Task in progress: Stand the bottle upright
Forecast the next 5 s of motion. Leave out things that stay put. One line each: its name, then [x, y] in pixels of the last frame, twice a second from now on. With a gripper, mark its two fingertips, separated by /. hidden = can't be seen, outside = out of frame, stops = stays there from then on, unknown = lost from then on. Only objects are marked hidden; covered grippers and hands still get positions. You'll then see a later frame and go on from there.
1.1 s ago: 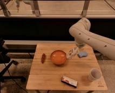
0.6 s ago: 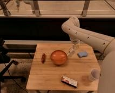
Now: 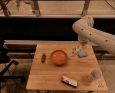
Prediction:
clear plastic bottle: [76, 51] [78, 56] [77, 59] [76, 61] [77, 63] [75, 64] [75, 64] [75, 64] [75, 64] stops
robot's right gripper: [84, 47]/[84, 46] [85, 50]/[85, 50] [84, 54]/[84, 54] [84, 56]/[83, 55] [84, 57]/[83, 56] [82, 57]/[82, 57] [82, 57]/[81, 57] [83, 61]/[78, 53] [84, 63]/[77, 51] [84, 62]/[77, 51] [84, 62]/[77, 51]

